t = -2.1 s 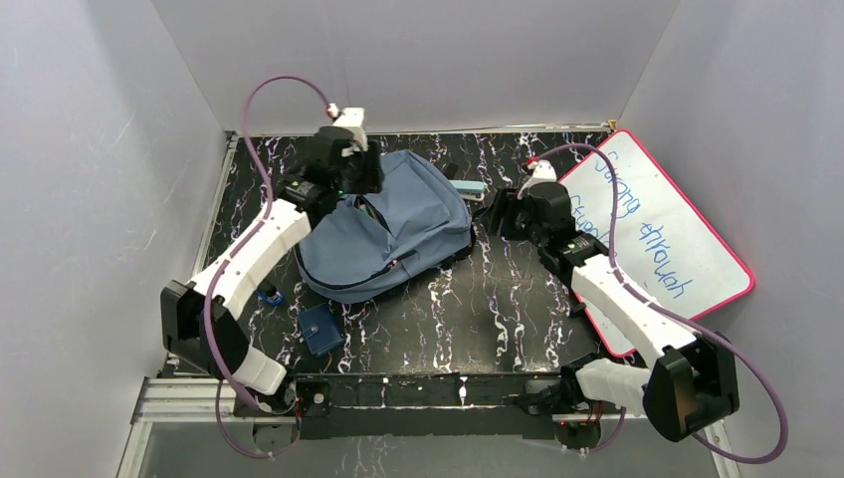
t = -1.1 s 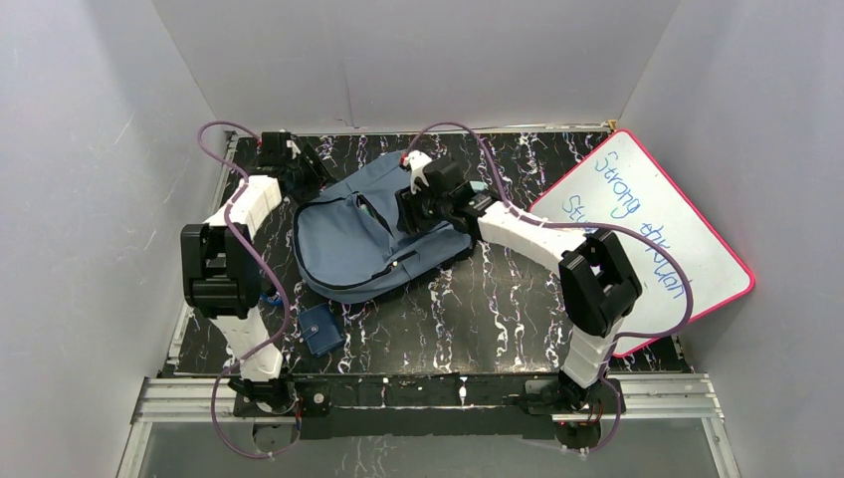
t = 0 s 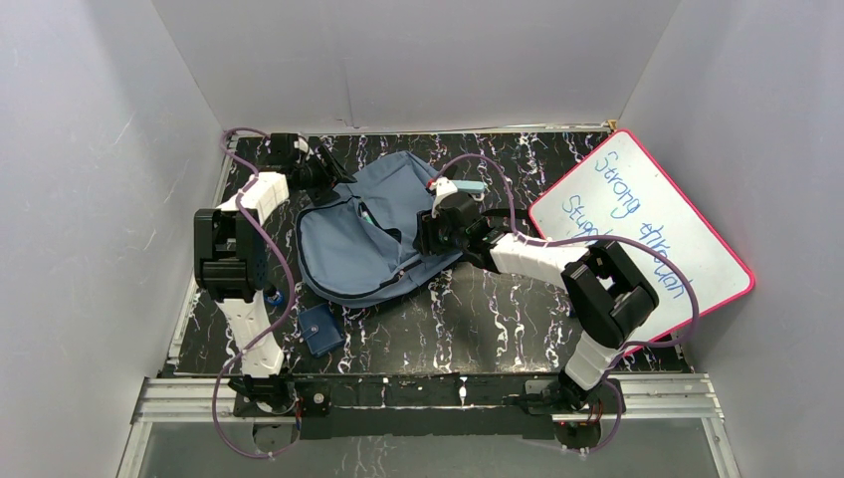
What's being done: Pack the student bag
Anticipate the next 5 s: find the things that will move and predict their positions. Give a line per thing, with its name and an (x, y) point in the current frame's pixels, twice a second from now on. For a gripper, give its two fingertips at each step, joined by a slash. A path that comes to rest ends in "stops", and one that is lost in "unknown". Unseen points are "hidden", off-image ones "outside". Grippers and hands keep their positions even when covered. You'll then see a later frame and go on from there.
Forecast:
blue fabric backpack: (382, 230) (382, 230) (382, 230) (382, 230) (382, 230) (382, 230) (382, 230) (382, 230) (386, 236) (386, 238) (393, 246)
robot's left gripper: (341, 195)/(356, 180) (350, 202)/(364, 187) (358, 194)/(365, 185) (361, 192)/(367, 184) (361, 197)/(368, 189) (366, 191)/(367, 190) (364, 179)/(365, 178) (375, 192)/(376, 191) (384, 210)/(385, 209) (386, 210)/(388, 209) (401, 222)/(403, 222)
robot's right gripper: (416, 244)/(429, 239) (416, 244)/(429, 239) (416, 244)/(430, 239) (417, 243)/(430, 239) (417, 243)/(430, 239) (417, 243)/(430, 239) (418, 243)/(432, 239) (417, 241)/(435, 236) (411, 227)/(430, 222) (411, 220)/(430, 215) (423, 213)/(444, 209)

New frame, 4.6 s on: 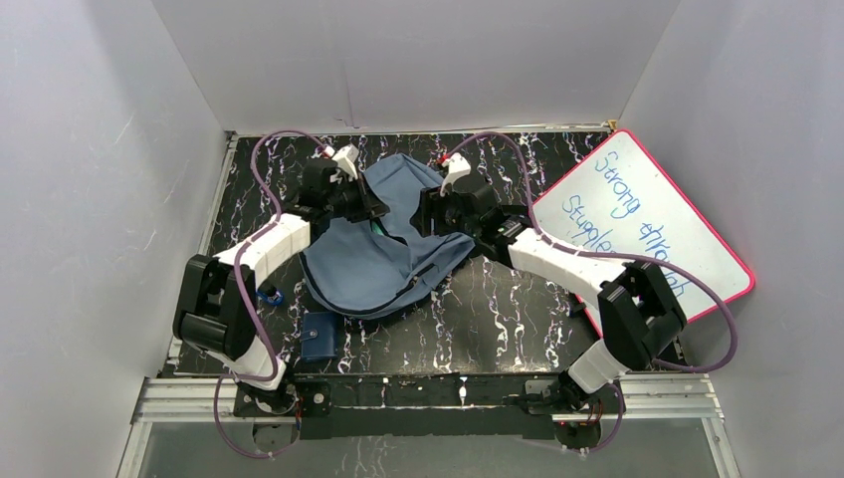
robot's left gripper: (389, 210)/(391, 209) (401, 224)/(403, 224) (390, 219)/(401, 216) (357, 211)/(374, 205) (355, 218)/(373, 212) (355, 218)/(373, 211) (355, 218)/(373, 211) (354, 222)/(372, 215) (355, 230)/(376, 218) (358, 233)/(377, 220) (362, 232)/(373, 224)
robot's right gripper: (412, 219)/(431, 214) (423, 214)/(444, 210) (420, 223)/(440, 220) (402, 227)/(420, 229) (397, 232)/(413, 239) (393, 231)/(405, 238) (389, 227)/(398, 232) (393, 229)/(393, 229) (390, 217)/(390, 217) stops

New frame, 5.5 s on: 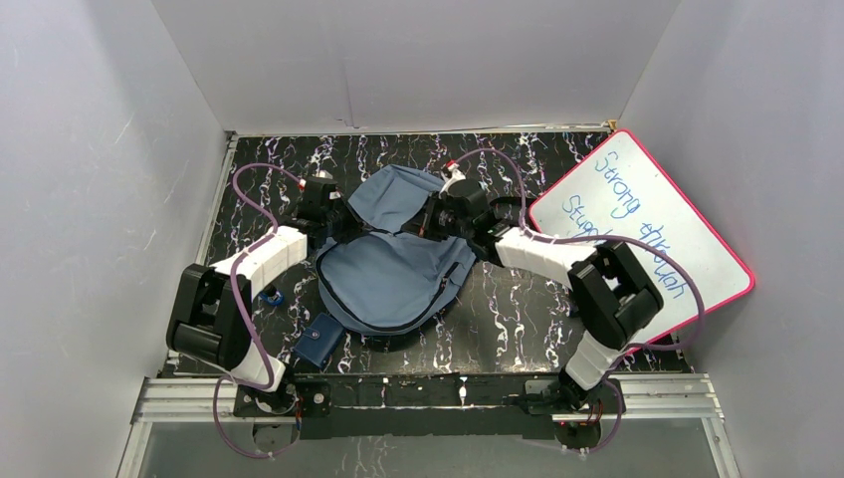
blue fabric backpack: (397, 250) (397, 250) (397, 250) (397, 250) (398, 247) (400, 247) (402, 246) (404, 239) (405, 233) (415, 205) (423, 157)
small light teal case: hidden (467, 189) (467, 189) (467, 189) (467, 189) (467, 189) (467, 189) (467, 189) (467, 189) (472, 186) (484, 178)
robot's left gripper: (367, 228)/(369, 227) (366, 227)/(368, 226) (363, 225)/(365, 224) (364, 224)/(366, 223) (360, 217)/(370, 211) (315, 200)/(336, 189) (259, 213)/(287, 194) (236, 197)/(266, 176) (240, 197)/(271, 177) (243, 208)/(273, 187) (252, 225)/(280, 204)
robot's right gripper: (404, 226)/(404, 226) (431, 235)/(431, 235) (451, 240)/(451, 240) (456, 243)/(456, 243) (460, 241)/(466, 240) (432, 234)/(456, 218) (358, 320)/(369, 282) (363, 321)/(371, 285) (368, 306)/(368, 300) (387, 184)/(387, 184) (404, 112)/(404, 112)

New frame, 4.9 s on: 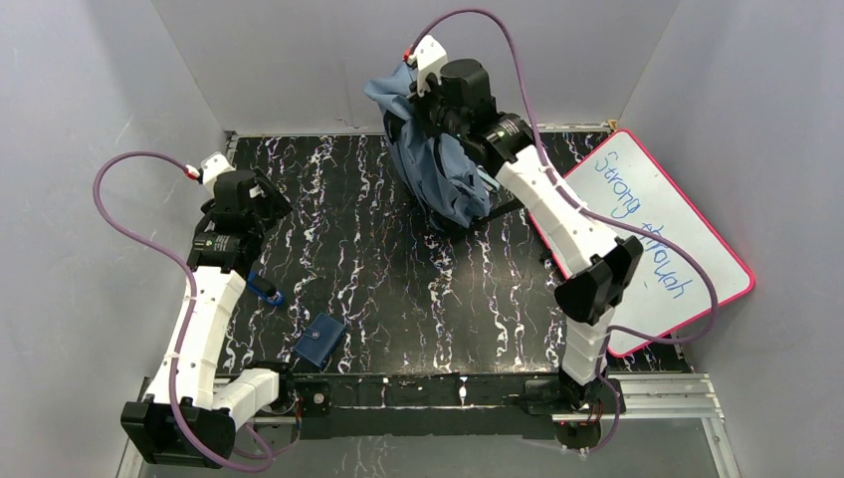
blue fabric backpack: (434, 153) (377, 172) (344, 190) (378, 201) (403, 212) (406, 219) stops
robot's left gripper: (248, 219)/(277, 198) (252, 235)/(280, 213) (246, 232)/(275, 211) (270, 229)/(298, 210) (292, 239)/(319, 222) (293, 251)/(319, 233) (308, 253)/(333, 236) (313, 253)/(337, 236) (313, 255)/(337, 238) (331, 243)/(359, 233) (368, 251)/(397, 246)
robot's right gripper: (414, 111)/(414, 111) (352, 130)/(352, 130) (321, 149)/(321, 149) (453, 174)/(456, 174) (490, 182)/(512, 180) (424, 188)/(434, 182) (395, 244)/(403, 239) (407, 248)/(414, 243) (444, 282)/(452, 276) (417, 241)/(424, 238) (434, 257)/(439, 255)

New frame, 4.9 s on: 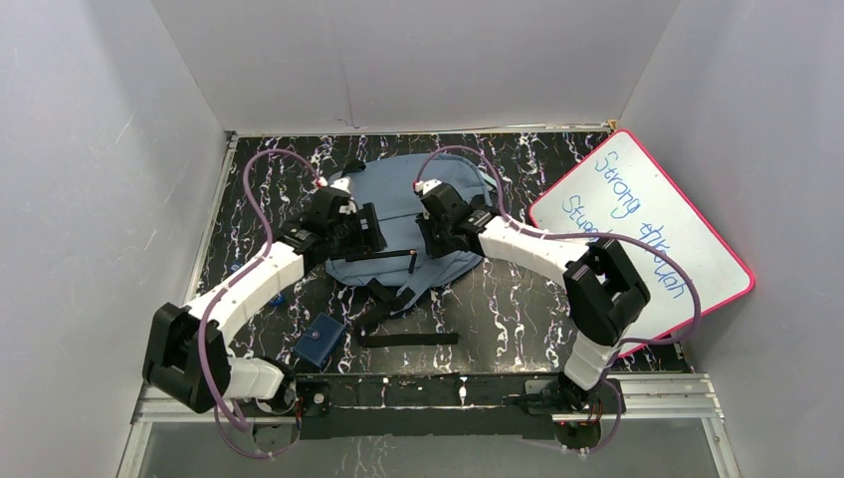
robot's left gripper: (356, 249)/(385, 243) (390, 257)/(420, 256) (403, 257)/(426, 260) (406, 260)/(421, 264) (411, 262)/(413, 263) (387, 257)/(390, 258) (342, 261)/(345, 261) (327, 262)/(333, 261) (295, 246)/(322, 236) (248, 203)/(278, 186) (254, 208)/(285, 192)
robot's right gripper: (428, 251)/(433, 250) (444, 262)/(448, 261) (456, 267)/(459, 267) (455, 266)/(458, 267) (455, 266)/(459, 266) (454, 266)/(458, 267) (454, 267)/(457, 268) (454, 267)/(459, 268) (436, 249)/(450, 245) (347, 297)/(363, 280) (324, 322)/(336, 307)

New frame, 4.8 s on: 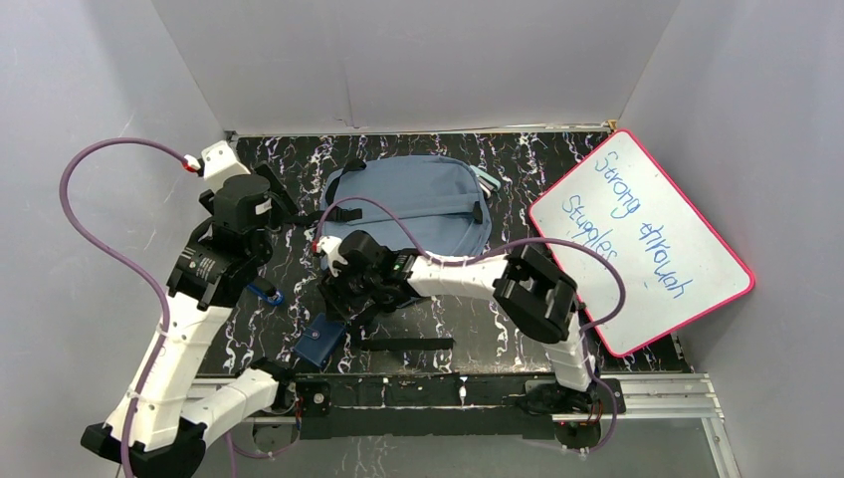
dark blue wallet: (318, 339) (318, 339) (318, 341) (323, 341) (339, 311) (382, 254) (411, 243) (413, 251) (411, 254) (411, 253) (407, 242)
robot's left gripper: (249, 205)/(280, 188) (261, 212)/(292, 197) (264, 213)/(295, 198) (267, 216)/(297, 202) (279, 214)/(309, 202) (331, 204)/(361, 206) (379, 216)/(394, 239) (400, 231)/(405, 253) (405, 242)/(406, 254) (406, 247)/(406, 251) (397, 239)/(399, 242)
robot's right gripper: (327, 318)/(340, 302) (326, 329)/(337, 316) (327, 329)/(333, 322) (330, 324)/(330, 324) (347, 296)/(347, 296) (397, 241)/(397, 241) (426, 231)/(426, 231) (426, 242)/(426, 242) (426, 243)/(426, 243) (426, 244)/(426, 244) (431, 235)/(445, 213)

